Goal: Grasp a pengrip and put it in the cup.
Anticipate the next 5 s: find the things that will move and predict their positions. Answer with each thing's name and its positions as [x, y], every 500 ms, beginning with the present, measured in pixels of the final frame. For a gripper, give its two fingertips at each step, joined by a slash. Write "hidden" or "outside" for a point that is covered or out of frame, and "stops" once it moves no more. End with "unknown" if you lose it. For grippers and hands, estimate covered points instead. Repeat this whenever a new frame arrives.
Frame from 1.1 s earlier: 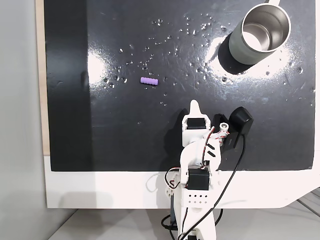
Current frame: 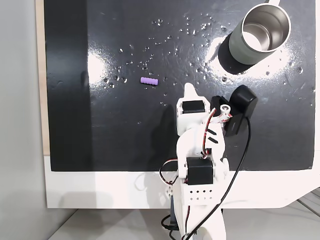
purple pen grip: [149, 81] [149, 81] hidden hidden hidden hidden hidden hidden [210, 36] [266, 32] [281, 32]
gripper: [189, 88]/[189, 88] [168, 70]/[168, 70] [152, 74]/[152, 74] [149, 84]/[149, 84] [151, 84]/[152, 67] [152, 86]/[152, 79] [150, 81]/[150, 80] [146, 60]/[146, 59] [217, 41]/[217, 40] [274, 37]/[274, 36] [279, 34]/[280, 34]

